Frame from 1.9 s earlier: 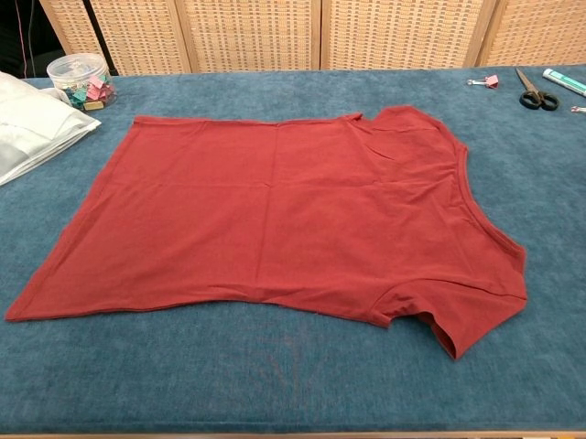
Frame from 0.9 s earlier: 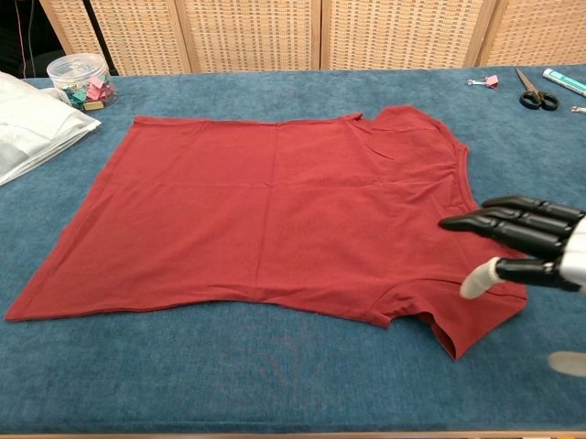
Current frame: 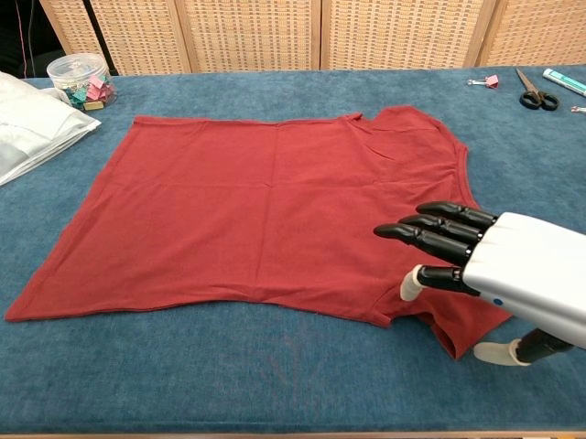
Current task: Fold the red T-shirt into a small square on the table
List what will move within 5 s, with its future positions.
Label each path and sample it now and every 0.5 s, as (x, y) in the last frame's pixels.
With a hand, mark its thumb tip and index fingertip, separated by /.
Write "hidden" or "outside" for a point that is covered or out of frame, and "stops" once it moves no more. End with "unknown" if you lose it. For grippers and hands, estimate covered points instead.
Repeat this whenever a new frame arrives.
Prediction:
left robot hand: outside outside outside outside outside (0, 329)/(27, 260) (5, 320)/(43, 255) (20, 307)/(54, 252) (29, 296)/(57, 263) (32, 294)/(45, 277) (32, 294)/(37, 284)
right robot hand: (475, 351)/(406, 298) (445, 335)/(403, 301) (434, 316)/(421, 310) (435, 313)/(428, 314) (438, 314)/(430, 316) (442, 310)/(434, 312) (444, 307)/(437, 310) (445, 304)/(437, 307) (446, 297)/(439, 300) (447, 293)/(439, 294) (448, 289)/(440, 291)

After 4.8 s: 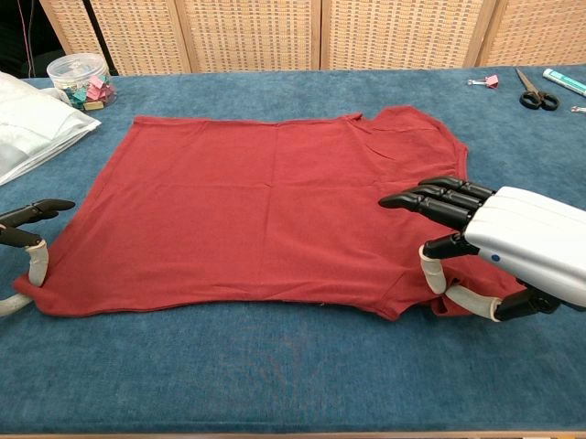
red T-shirt: (279, 219) (279, 219) (277, 222) (273, 238) (271, 283) (273, 319) (275, 338) (276, 337) (284, 306) (291, 267) (286, 243)
left robot hand: (32, 294)/(37, 284) (33, 293)/(38, 283) (17, 294)/(20, 284) (0, 314)/(0, 303) (0, 388)/(0, 379) (0, 437)/(0, 437) (0, 437)/(0, 437) (0, 437)/(0, 437) (1, 320)/(2, 309) (18, 213)/(20, 203) (48, 185)/(48, 176)
right robot hand: (447, 290)/(439, 292) (449, 288)/(440, 291) (457, 306)/(450, 309) (482, 344)/(472, 347) (544, 416)/(531, 420) (584, 437)/(584, 437) (584, 437)/(584, 437) (584, 437)/(584, 437) (549, 330)/(543, 333) (467, 180)/(456, 182) (425, 139)/(417, 141)

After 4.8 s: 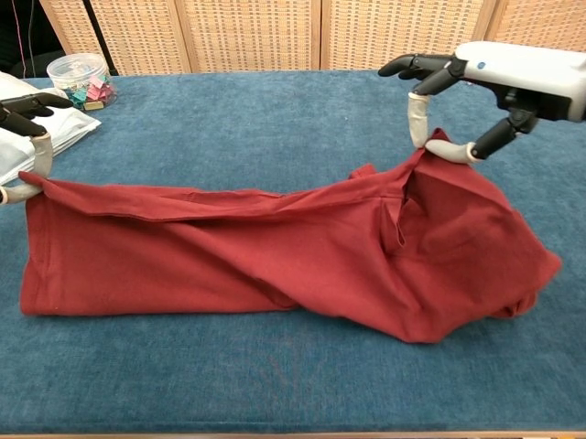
red T-shirt: (288, 249) (283, 233) (282, 223) (282, 226) stops
left robot hand: (41, 187)/(42, 177) (57, 182)/(57, 173) (77, 182)/(76, 173) (90, 177)/(102, 143) (101, 168)/(121, 109) (29, 203)/(66, 118) (8, 254)/(51, 168) (1, 292)/(54, 210) (37, 299)/(79, 244) (61, 284)/(89, 262) (63, 284)/(76, 273)
right robot hand: (428, 145)/(419, 146) (420, 131)/(413, 133) (415, 125)/(409, 127) (436, 143)/(408, 101) (464, 155)/(418, 70) (581, 166)/(519, 52) outside outside outside outside outside

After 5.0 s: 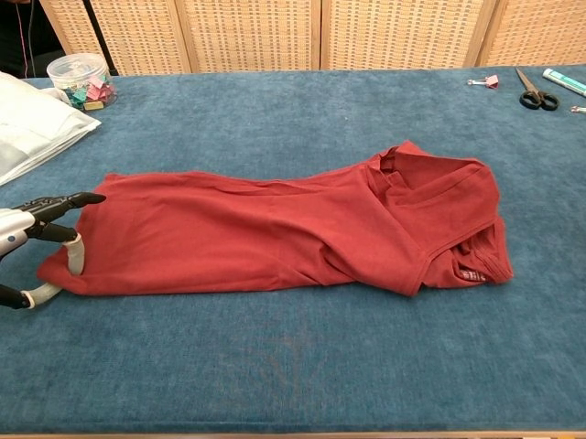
red T-shirt: (282, 230) (258, 231) (158, 227) (70, 224) (41, 224) (41, 225) (43, 224) (64, 213) (107, 221) (129, 238) (137, 244)
left robot hand: (63, 284)/(76, 273) (11, 247)/(20, 239) outside outside outside outside outside (27, 64)/(37, 46) (115, 156)/(126, 142) (172, 260)/(182, 251) (166, 276)/(216, 172)

